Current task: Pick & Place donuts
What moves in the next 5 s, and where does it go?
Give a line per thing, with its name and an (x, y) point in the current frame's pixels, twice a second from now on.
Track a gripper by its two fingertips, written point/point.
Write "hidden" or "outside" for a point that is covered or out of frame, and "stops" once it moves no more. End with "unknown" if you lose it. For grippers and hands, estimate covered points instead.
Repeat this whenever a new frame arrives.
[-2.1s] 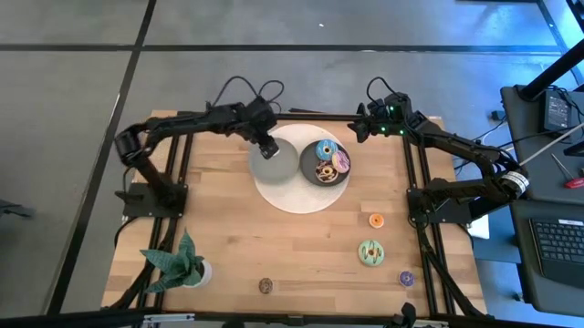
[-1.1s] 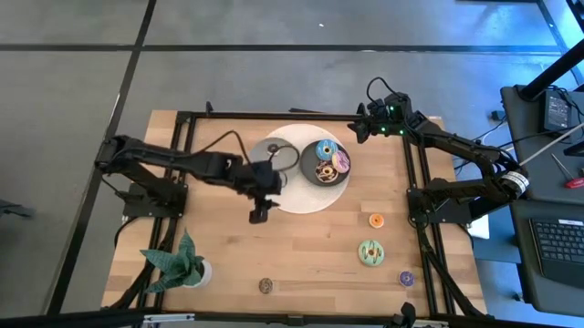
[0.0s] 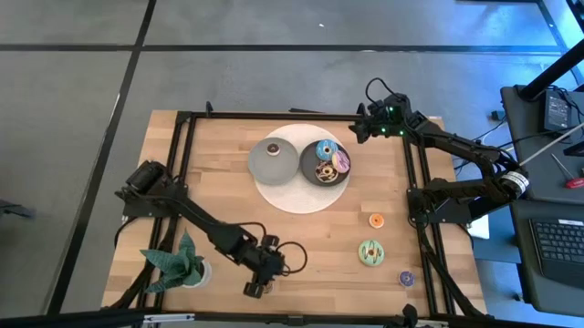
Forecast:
small brown sprinkled donut: (266, 285) (266, 285) (266, 285) (266, 285) (266, 285) (266, 285) (267, 277) (273, 238) (278, 199) (278, 165) (272, 151)
robot's left gripper: (277, 269)/(274, 279) (273, 271)/(270, 282) (273, 272)/(269, 282) (270, 276)/(267, 286) (270, 277)/(269, 287) (270, 278)/(269, 286) (270, 279)/(269, 283) (267, 242)/(267, 245) (279, 190)/(279, 193) (278, 158)/(279, 160) (269, 160)/(270, 161)
robot's right gripper: (349, 127)/(355, 124) (349, 128)/(355, 124) (349, 128)/(355, 124) (349, 128)/(355, 124) (349, 128)/(355, 124) (349, 128)/(355, 124) (349, 128)/(355, 124) (347, 126)/(351, 122) (352, 126)/(355, 121) (370, 124)/(373, 118) (370, 114)/(376, 108)

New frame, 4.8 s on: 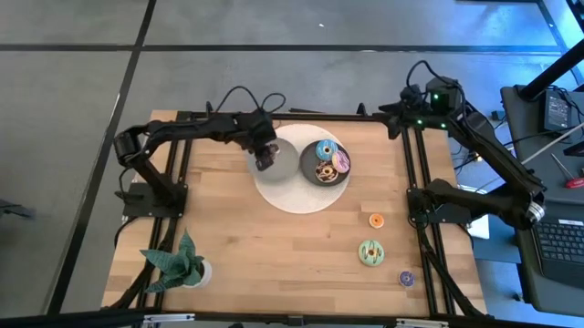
small brown sprinkled donut: (272, 151) hidden hidden (261, 161) stops
robot's left gripper: (269, 153)/(270, 155) (269, 162)/(270, 164) (266, 159)/(267, 161) (260, 157)/(261, 159) (259, 157)/(262, 160) (258, 153)/(263, 158) (290, 130)/(293, 135) (296, 122)/(299, 128) stops
robot's right gripper: (373, 115)/(378, 109) (363, 115)/(369, 110) (355, 116)/(360, 109) (355, 116)/(360, 110) (355, 116)/(360, 110) (355, 116)/(360, 110) (369, 166)/(375, 162) (371, 193)/(380, 189) (376, 214)/(386, 211) (377, 219)/(386, 217) (378, 222)/(381, 220)

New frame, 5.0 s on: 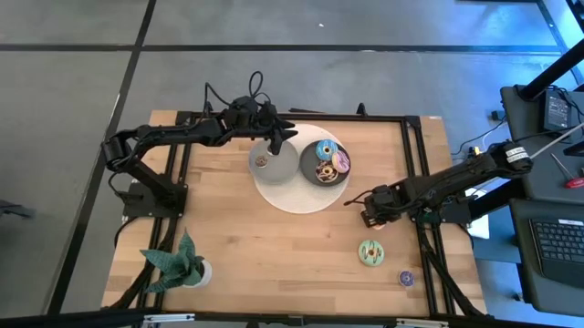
small orange donut: (378, 221) hidden hidden (309, 126) (302, 117) (302, 117) (301, 119) (300, 128) (292, 154) (288, 159) (285, 160)
robot's left gripper: (295, 126)/(297, 132) (296, 128)/(298, 135) (295, 138)/(298, 142) (297, 129)/(301, 136) (293, 118)/(299, 124) (298, 122)/(300, 124) (298, 122)/(298, 122) (296, 133)/(296, 133) (285, 157)/(285, 157) stops
robot's right gripper: (378, 222)/(381, 220) (359, 195)/(361, 194) (335, 148)/(336, 147) (309, 122)/(310, 121) (303, 115)/(304, 114) (303, 115)/(304, 114) (301, 117)/(303, 116) (313, 117)/(320, 109) (319, 113)/(327, 105) stops

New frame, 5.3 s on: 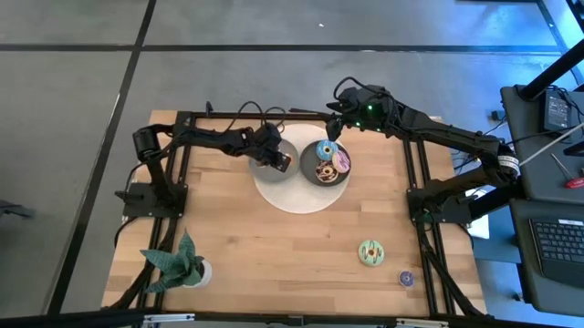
robot's left gripper: (284, 163)/(284, 163) (284, 161)/(285, 161) (283, 160)/(285, 161) (281, 160)/(286, 162) (278, 160)/(283, 162) (274, 157)/(279, 159) (272, 144)/(277, 147) (279, 133)/(284, 136) (284, 124)/(288, 128) stops
robot's right gripper: (319, 114)/(327, 106) (319, 114)/(327, 106) (319, 114)/(327, 106) (320, 117)/(328, 108) (320, 117)/(328, 108) (320, 117)/(328, 108) (326, 128)/(334, 119) (360, 191)/(367, 183) (376, 238)/(384, 229) (375, 249)/(383, 241) (373, 252)/(380, 245)

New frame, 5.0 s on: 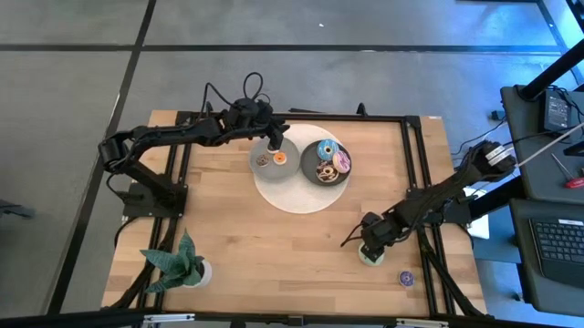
large green donut: (370, 252) (365, 244) (341, 180) (325, 157) (315, 161) stops
robot's left gripper: (285, 122)/(289, 126) (285, 122)/(289, 126) (281, 133)/(285, 137) (270, 138)/(274, 142) (253, 127)/(259, 130) (252, 125)/(258, 129) (252, 125)/(258, 129) (258, 133)/(263, 138) (272, 146)/(275, 152) (293, 134)/(295, 140) (301, 150)/(303, 156)
robot's right gripper: (373, 252)/(380, 245) (366, 242)/(369, 239) (352, 177)/(354, 173) (323, 153)/(325, 149) (316, 161)/(318, 158) (315, 161)/(319, 154) (310, 154)/(315, 146) (317, 143)/(322, 134) (335, 150)/(341, 142) (364, 210)/(372, 204) (389, 255)/(394, 249)

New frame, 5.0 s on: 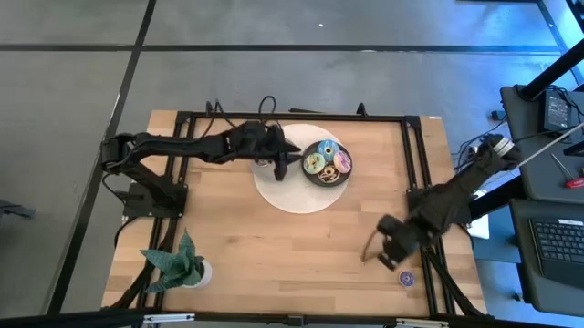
small purple donut: (406, 278) hidden hidden hidden hidden hidden hidden (288, 119) (287, 90) (287, 88) (289, 86)
robot's left gripper: (301, 150)/(303, 156) (304, 169)/(306, 176) (304, 173)/(306, 180) (304, 173)/(306, 180) (304, 173)/(306, 180) (297, 167)/(300, 174) (250, 135)/(255, 141) (251, 114)/(257, 118) (282, 96)/(288, 101) (284, 95)/(290, 101) (276, 86)/(287, 95)
robot's right gripper: (389, 255)/(394, 249) (408, 277)/(414, 270) (408, 277)/(414, 271) (409, 276)/(413, 273) (410, 276)/(411, 275) (374, 253)/(375, 252) (314, 178)/(315, 176) (289, 105)/(290, 104) (288, 88)/(290, 87) (290, 85)/(291, 83) (291, 82)/(293, 81)

